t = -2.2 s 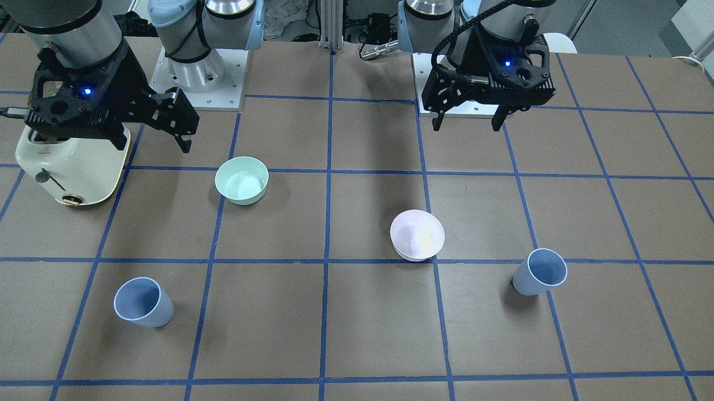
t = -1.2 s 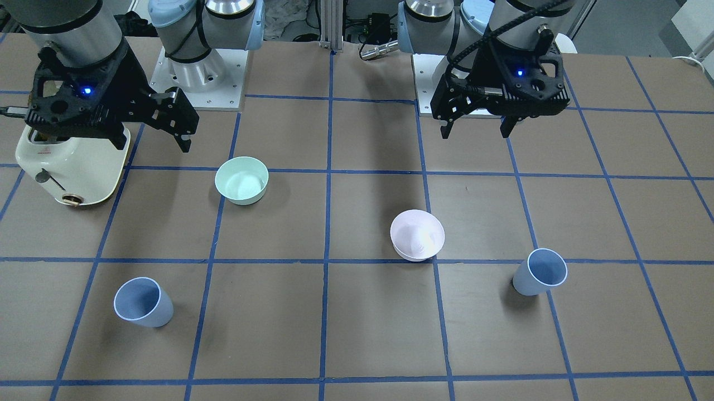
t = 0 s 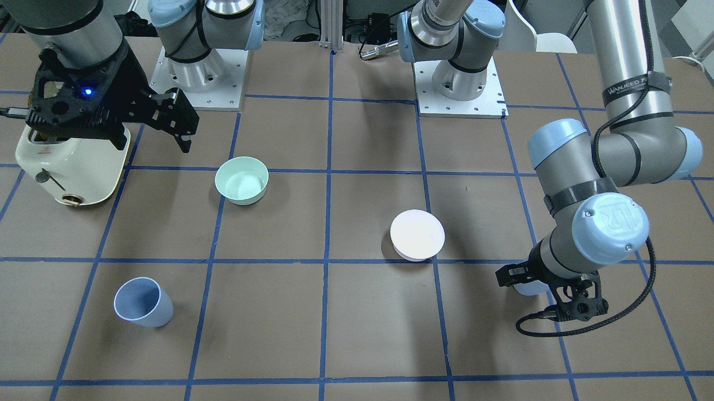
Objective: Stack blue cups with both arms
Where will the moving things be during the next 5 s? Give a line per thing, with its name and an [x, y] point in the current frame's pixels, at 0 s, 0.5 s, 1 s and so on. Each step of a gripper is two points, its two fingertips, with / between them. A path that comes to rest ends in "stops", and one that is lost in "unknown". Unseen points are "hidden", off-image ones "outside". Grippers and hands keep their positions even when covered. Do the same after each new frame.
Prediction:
blue cup: [540, 272] [512, 281] [484, 290] [454, 296] [400, 275] [346, 253] [320, 243] stops
robot's left gripper: [550, 271]/[507, 280] [542, 262]/[512, 268] [519, 269]/[517, 269] [443, 285]/[441, 285] [334, 253]/[331, 252] [318, 229]/[308, 228] [338, 222]/[299, 218] [414, 184]/[361, 177] [468, 151]/[415, 146] [488, 151]/[433, 149] [489, 150]/[434, 149]
robot's right gripper: [186, 148]/[126, 146] [186, 148]/[126, 146] [186, 149]/[127, 148] [185, 150]/[126, 148] [186, 150]/[127, 148] [186, 149]/[126, 147] [183, 151]/[124, 149] [144, 222]/[86, 218] [106, 303]/[52, 296] [118, 309]/[68, 305] [132, 307]/[89, 304]

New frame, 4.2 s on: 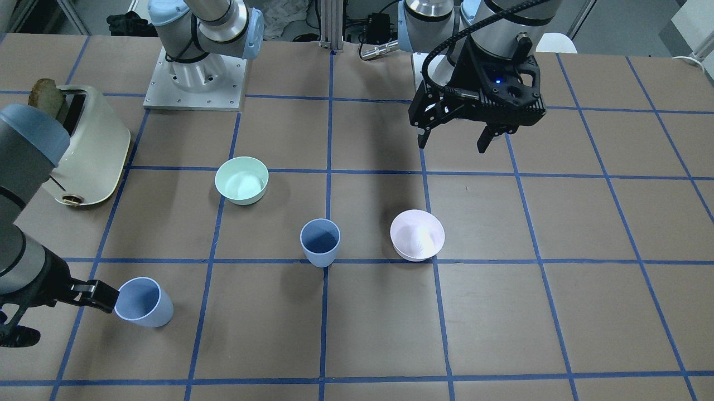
blue cup: [143, 302] [143, 302] [143, 302] [161, 294] [205, 276] [248, 257] [288, 240] [325, 224] [324, 224] [322, 226] [320, 228]
robot's left gripper: [477, 150]/[423, 146] [490, 151]/[435, 149] stops
robot's right gripper: [110, 308]/[57, 302] [125, 309]/[76, 305] [133, 306]/[98, 304] [120, 306]/[117, 306] [144, 286]/[142, 286] [250, 240]/[248, 240] [302, 215]/[300, 215] [305, 216]/[303, 216] [304, 215]/[302, 215] [302, 215]/[300, 215] [309, 222]/[284, 221]

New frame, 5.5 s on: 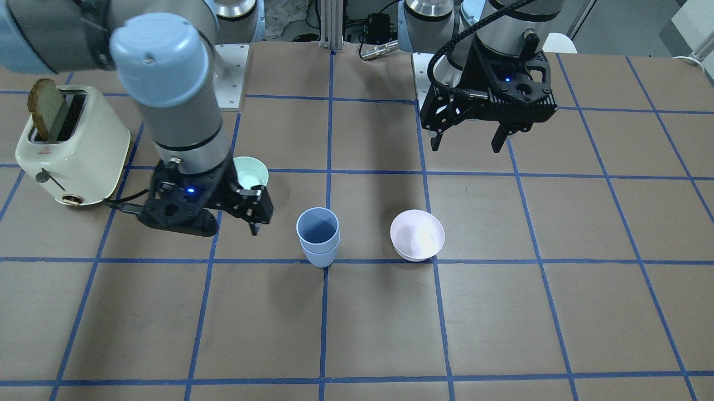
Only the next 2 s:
robot's right gripper: [259, 229]/[206, 222] [163, 187]/[99, 181] [173, 157]/[109, 155] stops

